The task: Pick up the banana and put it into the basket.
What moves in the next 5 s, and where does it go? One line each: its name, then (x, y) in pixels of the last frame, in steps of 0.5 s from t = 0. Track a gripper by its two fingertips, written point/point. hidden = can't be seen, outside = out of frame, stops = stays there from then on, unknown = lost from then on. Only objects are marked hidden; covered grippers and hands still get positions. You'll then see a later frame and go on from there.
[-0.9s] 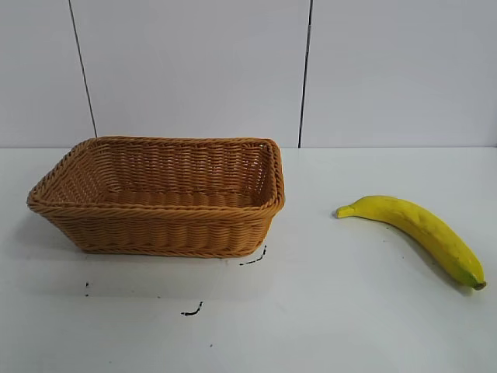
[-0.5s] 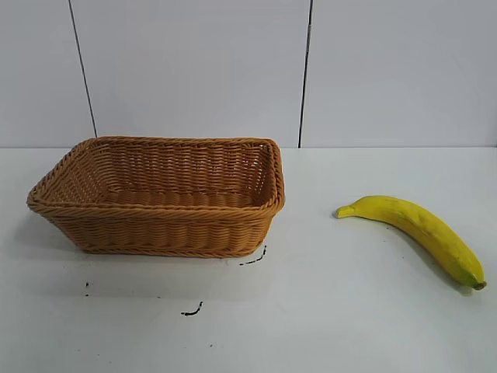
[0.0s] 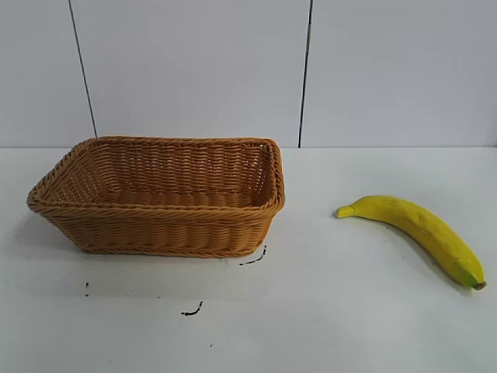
yellow banana: (422, 230) (422, 230) (422, 230) (422, 230) (422, 230) (422, 216) (419, 145) (355, 91) (224, 91) (170, 150) (173, 189)
robot's right gripper: outside outside (429, 159)/(467, 153) (392, 196)/(430, 190) (393, 223)/(430, 216) (401, 236)/(430, 230) (422, 174)/(440, 170) (358, 104)/(375, 100) (217, 96)/(230, 88) (159, 160)/(169, 147) (163, 184)/(174, 170)

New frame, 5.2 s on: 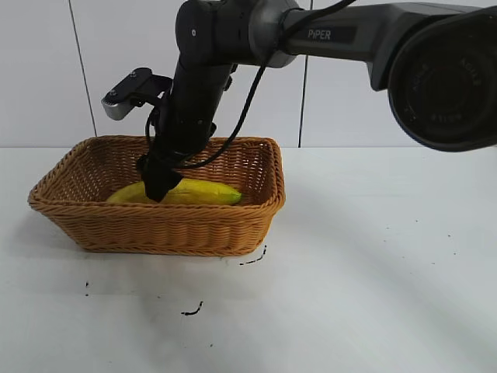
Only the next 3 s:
robot's right gripper: (158, 190)/(177, 166) (175, 116)/(212, 105) (325, 97)/(362, 98) (393, 117)/(433, 118) (435, 102)/(485, 105) outside outside

